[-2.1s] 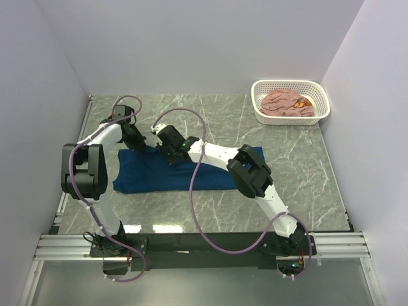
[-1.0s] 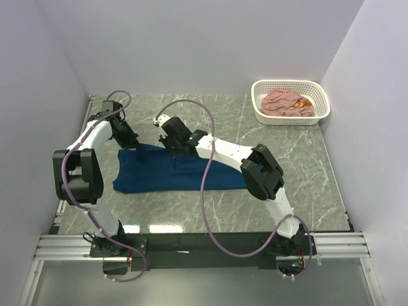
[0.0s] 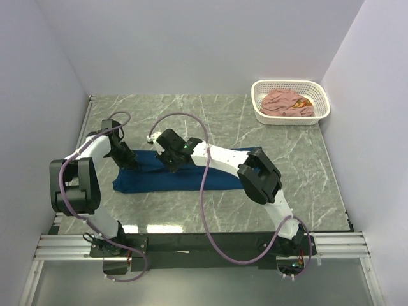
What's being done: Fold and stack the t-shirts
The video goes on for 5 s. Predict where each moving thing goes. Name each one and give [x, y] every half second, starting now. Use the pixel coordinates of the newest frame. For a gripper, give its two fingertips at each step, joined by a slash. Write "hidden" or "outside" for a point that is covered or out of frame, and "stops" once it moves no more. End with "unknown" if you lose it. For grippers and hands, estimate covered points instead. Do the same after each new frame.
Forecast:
robot's left gripper: [138, 168]/[139, 168] [131, 166]/[136, 162] [142, 163]/[142, 163] [141, 168]/[141, 168] [134, 164]/[139, 160] [141, 172]/[146, 169] [146, 152]/[152, 150] [153, 129]/[163, 126] [155, 126]/[164, 122] [167, 143]/[175, 140] [171, 129]/[183, 126]
robot's right gripper: [168, 170]/[168, 169] [170, 175]/[173, 171] [169, 154]/[170, 153] [174, 164]/[175, 164] [191, 163]/[197, 161] [217, 181]/[223, 179] [200, 200]/[206, 196] [182, 201]/[188, 197] [208, 209]/[214, 205] [205, 211]/[211, 207] [186, 203]/[191, 199]

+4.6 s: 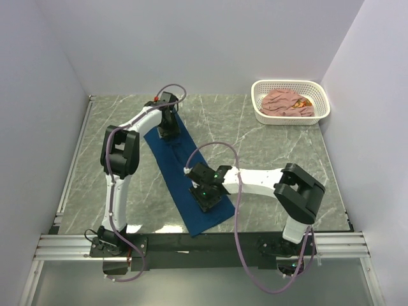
blue printed t-shirt: [188, 175] [183, 165] [182, 161] [182, 161] [182, 161] [182, 161] [182, 161] [182, 166] [184, 170] [180, 158] [180, 154]
robot's left gripper: [168, 140]/[177, 137] [169, 128]/[183, 126] [137, 130]/[157, 122] [146, 199]/[164, 192] [157, 217]/[174, 210] [161, 221]/[174, 215] [165, 223]/[173, 221] [173, 237]/[173, 237] [170, 213]/[170, 213] [158, 178]/[158, 178] [157, 162]/[157, 162]
robot's right gripper: [202, 211]/[207, 207] [185, 200]/[192, 196] [215, 199]/[228, 195] [215, 204]/[225, 202] [213, 210]/[221, 208] [215, 209]/[215, 209] [215, 210]/[215, 210] [220, 224]/[220, 224] [221, 196]/[221, 196] [206, 168]/[206, 168] [204, 155]/[204, 155]

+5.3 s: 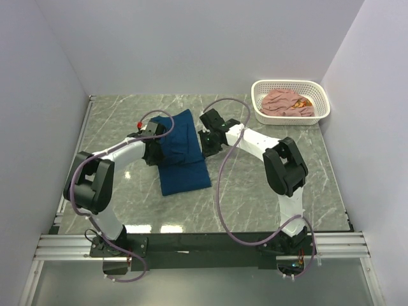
robot's left gripper: [157, 163]/[160, 162] [155, 155]/[164, 152] [171, 187]/[172, 186] [172, 187]/[173, 186] [160, 178]/[172, 173] [152, 191]/[168, 182] [153, 194]/[166, 185] [153, 195]/[166, 187] [154, 195]/[167, 188] [159, 195]/[171, 189] [162, 194]/[168, 192]
robot's right gripper: [204, 156]/[206, 155] [198, 150]/[200, 149] [186, 166]/[187, 166] [177, 147]/[181, 146] [193, 131]/[205, 127] [205, 169]/[218, 166] [203, 180]/[213, 180] [202, 185]/[211, 184] [207, 185]/[211, 185] stops

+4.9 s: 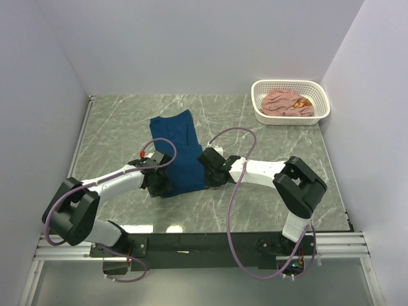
blue printed t-shirt: [179, 154] [183, 161] [192, 184] [191, 175] [190, 168] [189, 168] [189, 167] [190, 166] [189, 161] stops
robot's left gripper: [161, 195]/[169, 191] [170, 199]/[170, 199] [174, 221]/[174, 221] [168, 178]/[168, 178] [160, 160]/[160, 160] [161, 160]/[161, 160] [149, 156]/[164, 149] [171, 154]/[177, 151] [176, 146]/[182, 143] [173, 139]/[183, 132] [176, 170]/[177, 169]
robot's right gripper: [208, 185]/[208, 185] [212, 191]/[212, 191] [229, 214]/[229, 214] [223, 168]/[223, 168] [212, 146]/[212, 146] [208, 149]/[208, 149] [210, 143]/[218, 142] [196, 147]/[201, 146] [198, 142]/[202, 143] [202, 138]/[205, 140] [200, 167]/[203, 169]

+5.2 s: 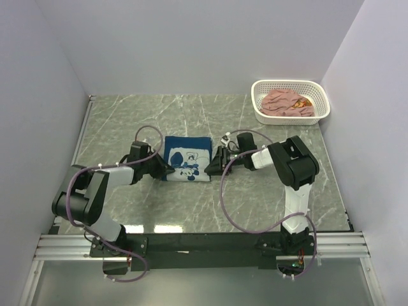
blue printed t-shirt: [187, 159] [184, 160] [183, 161] [183, 161] [183, 161] [183, 161] [183, 161] [192, 160] [242, 153] [275, 150] [295, 148]
robot's left gripper: [173, 170]/[174, 170] [164, 166]/[167, 164] [164, 174]/[164, 173] [162, 137]/[163, 136] [165, 140]/[166, 139] [135, 121]/[148, 112] [117, 144]/[135, 135] [115, 142]/[133, 133] [113, 142]/[132, 133] [113, 143]/[131, 133] [114, 145]/[132, 136]
robot's right gripper: [205, 171]/[207, 173] [198, 164]/[200, 165] [187, 178]/[189, 179] [196, 141]/[198, 143] [200, 138]/[202, 140] [208, 143]/[216, 147] [199, 165]/[208, 167] [209, 165]/[209, 165] [263, 158]/[263, 158] [297, 156]/[297, 156] [318, 151]/[318, 151]

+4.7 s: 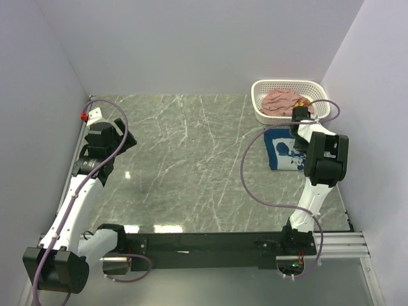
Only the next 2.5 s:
blue printed t-shirt: [289, 149] [301, 147] stops
robot's left gripper: [113, 145]/[131, 135] [114, 146]/[132, 136] [113, 145]/[134, 135] [98, 140]/[121, 128] [64, 161]/[88, 145] [66, 172]/[89, 159]
robot's right gripper: [310, 154]/[310, 154] [322, 147]/[322, 147] [319, 146]/[332, 150] [331, 117]/[350, 134] [330, 164]/[351, 174] [321, 169]/[343, 179]

